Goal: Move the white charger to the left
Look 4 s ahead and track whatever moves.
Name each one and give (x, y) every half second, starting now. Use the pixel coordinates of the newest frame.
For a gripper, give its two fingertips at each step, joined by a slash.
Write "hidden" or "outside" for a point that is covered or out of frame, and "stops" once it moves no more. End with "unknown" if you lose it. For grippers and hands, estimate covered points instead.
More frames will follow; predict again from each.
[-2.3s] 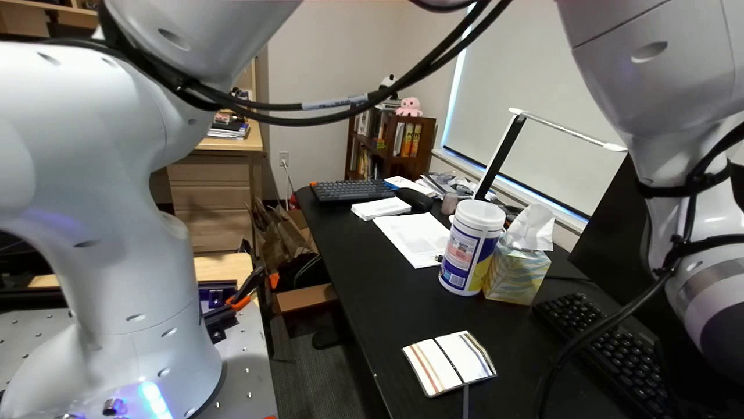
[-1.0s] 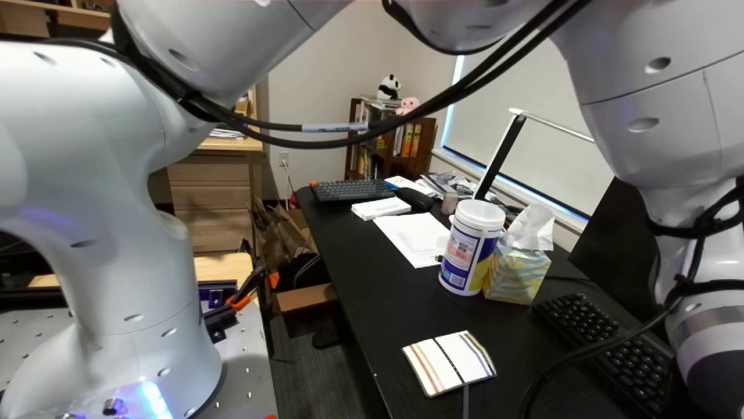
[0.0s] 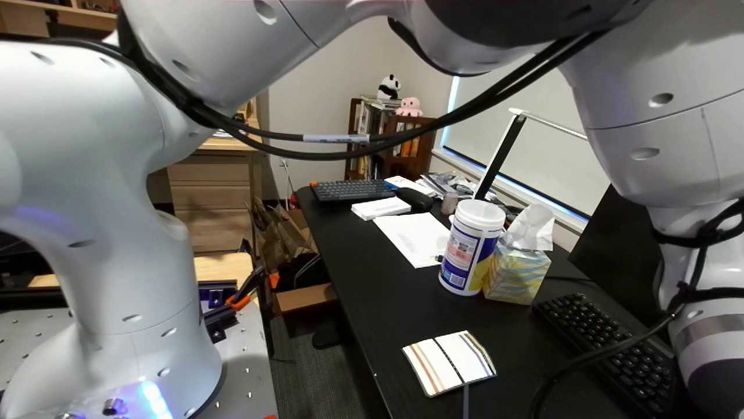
white charger: hidden hidden hidden (529, 379) (506, 355) (463, 328) (441, 318) (438, 318) (434, 317)
black robot gripper: outside outside outside (532, 370)/(549, 392) (508, 346)/(523, 367) (463, 320)/(476, 339) (450, 304)/(466, 326) (463, 292)/(489, 320) (477, 280)/(511, 314)

